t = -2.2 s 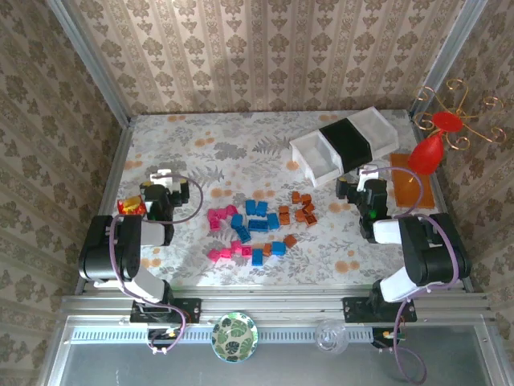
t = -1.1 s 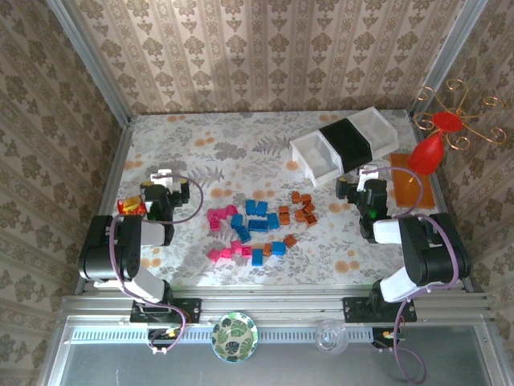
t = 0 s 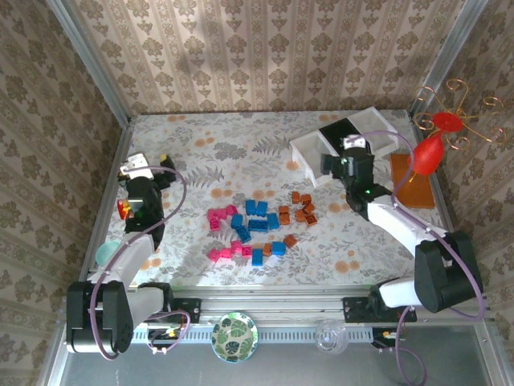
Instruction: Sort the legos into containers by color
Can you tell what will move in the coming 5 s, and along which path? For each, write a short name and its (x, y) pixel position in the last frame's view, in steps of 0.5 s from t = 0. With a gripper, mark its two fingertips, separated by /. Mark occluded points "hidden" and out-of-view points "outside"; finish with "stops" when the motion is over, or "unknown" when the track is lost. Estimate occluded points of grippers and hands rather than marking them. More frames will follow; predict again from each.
white and black three-compartment tray: (345, 146) (345, 146) (333, 148) (313, 150) (294, 152) (292, 153) (291, 153) (284, 158) (276, 163) (268, 169) (266, 170)
robot's left gripper: (131, 166)/(161, 156) (130, 176)/(145, 157) (160, 165)/(172, 153) (190, 182)/(206, 175) (192, 191)/(209, 183) (199, 193)/(219, 188) (202, 195)/(222, 190) (202, 195)/(223, 190) (201, 194)/(222, 190) (201, 196)/(222, 191) (212, 203)/(234, 203)
robot's right gripper: (329, 156)/(359, 156) (313, 143)/(341, 146) (295, 151)/(319, 151) (276, 156)/(297, 157) (221, 146)/(242, 149) (275, 142)/(297, 144) (302, 151)/(319, 152) (295, 158)/(301, 158) (278, 168)/(284, 168) (279, 174)/(289, 174) (277, 186)/(298, 184)

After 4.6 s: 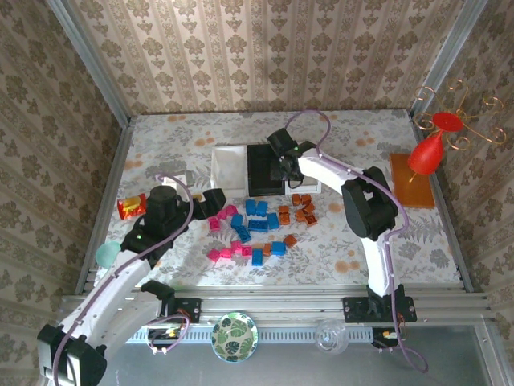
square blue lego brick: (278, 249) (278, 249) hidden hidden hidden hidden (292, 211) (292, 199) (293, 180) (293, 172) (293, 171)
robot's left gripper: (202, 196)/(223, 192) (211, 207)/(234, 207) (207, 218)/(231, 218) (205, 221)/(229, 220) (205, 222)/(228, 221) (204, 222)/(228, 221) (203, 221)/(227, 220) (199, 222)/(224, 221) (196, 229)/(221, 227) (203, 251)/(220, 250) (203, 255)/(221, 257)
robot's right gripper: (278, 174)/(290, 174) (279, 200)/(300, 197) (276, 237)/(293, 228) (266, 247)/(281, 236) (266, 262)/(279, 250) (273, 262)/(282, 254) (281, 254)/(287, 249) (295, 170)/(304, 169) (291, 160)/(308, 162) (286, 181)/(304, 182) (289, 186)/(307, 187)

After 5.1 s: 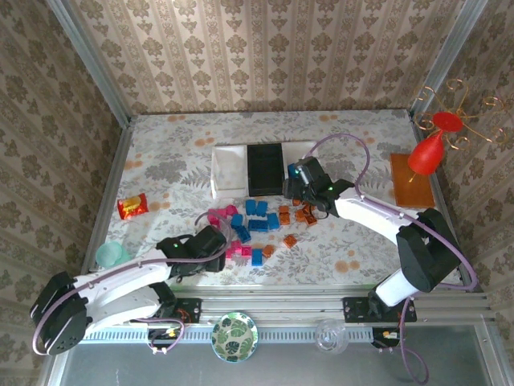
robot's left gripper: (202, 256)/(219, 258) (204, 249)/(221, 252) (206, 249)/(221, 251) (209, 252)/(217, 253) (231, 181)/(239, 181) (244, 170)/(251, 170) (254, 159)/(270, 159) (253, 161)/(278, 162) (231, 197)/(258, 200) (219, 206)/(246, 207) (218, 211)/(244, 212)
robot's right gripper: (289, 187)/(308, 188) (290, 183)/(309, 184) (291, 184)/(310, 186) (293, 185)/(312, 187) (299, 191)/(318, 194) (310, 201)/(329, 204) (312, 204)/(332, 206) (295, 225)/(315, 223) (281, 237)/(297, 232) (277, 238)/(295, 232) (277, 238)/(291, 233)

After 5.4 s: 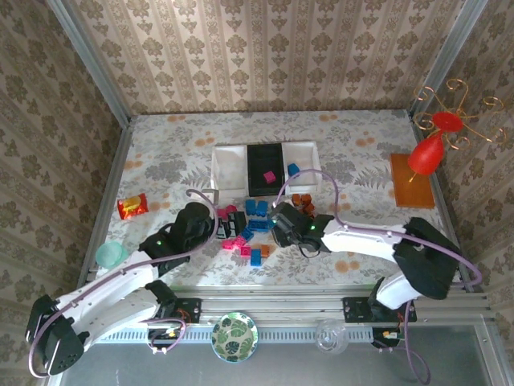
orange lego brick: (265, 251) (265, 251) (265, 251) (265, 251) hidden hidden hidden hidden hidden (238, 165) (234, 169)
robot's left gripper: (216, 213)/(242, 214) (209, 223)/(234, 221) (203, 233)/(227, 230) (203, 235)/(228, 232) (201, 234)/(226, 230) (200, 234)/(225, 229) (200, 234)/(224, 229) (190, 230)/(216, 225) (185, 235)/(212, 229) (201, 236)/(223, 234) (216, 238)/(235, 240)
robot's right gripper: (278, 232)/(286, 229) (233, 182)/(241, 179) (221, 162)/(238, 159) (248, 203)/(266, 198) (256, 246)/(273, 240) (260, 246)/(270, 243) (276, 241)/(284, 240) (253, 199)/(259, 198) (224, 158)/(239, 157) (246, 183)/(263, 180) (267, 203)/(283, 201)

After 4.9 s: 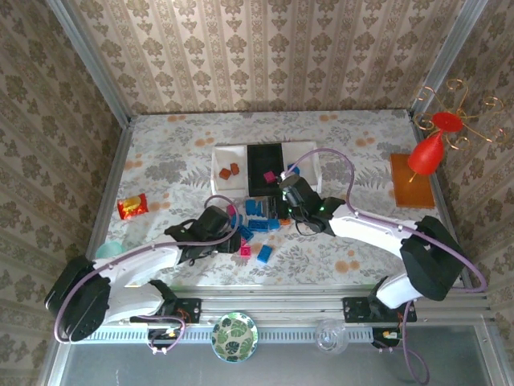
robot's left gripper: (215, 238)/(236, 239) (221, 236)/(235, 237) (211, 237)/(226, 238) (213, 242)/(228, 243) (216, 243)/(226, 244) (239, 208)/(247, 209) (264, 164)/(272, 165) (261, 158)/(281, 159) (231, 196)/(257, 198) (205, 215)/(231, 215) (201, 220)/(228, 219)
robot's right gripper: (266, 205)/(283, 203) (269, 201)/(286, 200) (270, 200)/(287, 198) (271, 200)/(288, 198) (271, 199)/(289, 197) (280, 200)/(298, 199) (296, 212)/(314, 212) (297, 222)/(315, 222) (263, 259)/(280, 249) (255, 259)/(276, 242) (260, 251)/(279, 240)

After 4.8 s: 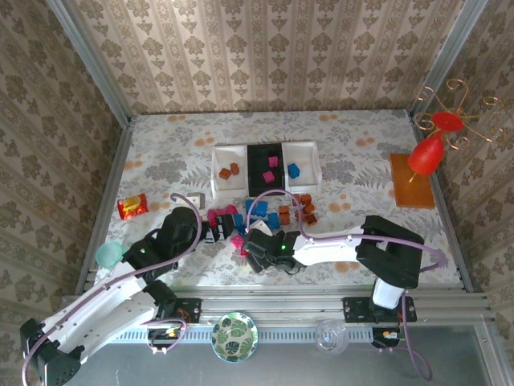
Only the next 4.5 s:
oblong blue lego brick: hidden hidden hidden (301, 190) hidden (293, 169) stops
robot's left gripper: (202, 218)/(229, 217) (201, 222)/(228, 221) (200, 223)/(227, 222) (200, 224)/(226, 222) (201, 228)/(228, 225) (204, 230)/(230, 228) (206, 230)/(231, 228) (208, 231)/(233, 228) (208, 230)/(233, 227) (199, 230)/(225, 226)
robot's right gripper: (256, 257)/(277, 241) (269, 248)/(288, 240) (277, 242)/(288, 239) (293, 210)/(301, 209) (293, 170)/(301, 171) (286, 172)/(307, 173) (304, 222)/(325, 220) (303, 225)/(320, 222) (307, 225)/(315, 223) (280, 215)/(288, 212)

